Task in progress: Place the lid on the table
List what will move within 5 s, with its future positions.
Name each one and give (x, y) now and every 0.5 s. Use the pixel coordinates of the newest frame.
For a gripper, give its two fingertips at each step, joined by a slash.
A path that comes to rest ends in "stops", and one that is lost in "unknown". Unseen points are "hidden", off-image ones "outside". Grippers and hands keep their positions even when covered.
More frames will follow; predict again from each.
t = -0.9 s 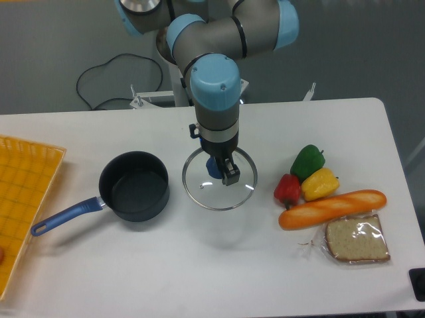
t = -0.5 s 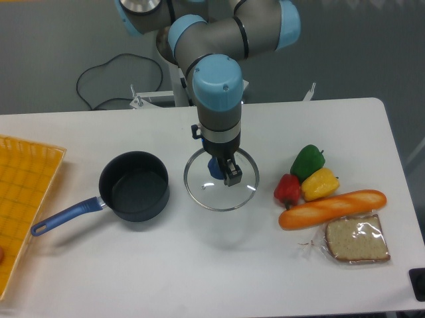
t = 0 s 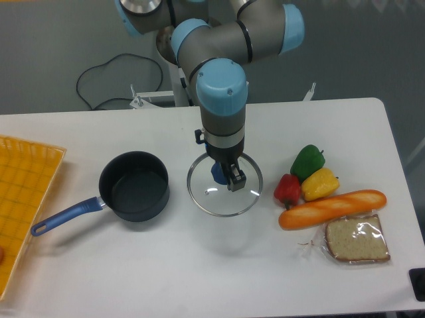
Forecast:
glass lid with blue knob: (224, 184) (228, 194) (230, 206) (227, 217) (219, 225) (214, 228) (209, 232) (206, 235) (203, 237) (201, 238) (200, 240)
gripper: (232, 186)/(221, 166) (235, 198)/(225, 178) (241, 209)/(231, 188) (232, 222)/(223, 201) (225, 230)/(216, 210) (221, 232)/(211, 212) (215, 237)/(206, 217) (212, 241)/(203, 221) (209, 243)/(200, 223) stops

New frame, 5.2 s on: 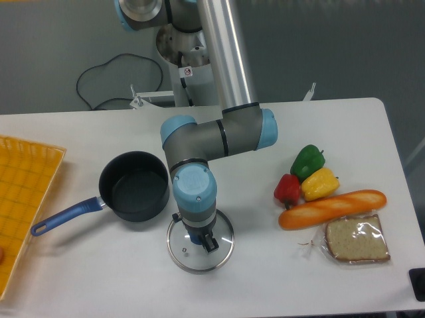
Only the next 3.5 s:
gripper: (207, 244)/(198, 225) (207, 245)/(197, 225) (207, 245)/(198, 226) (209, 248)/(196, 222) (210, 250)/(195, 220) (212, 246)/(196, 214) (221, 240)/(202, 210) (239, 233)/(216, 205)

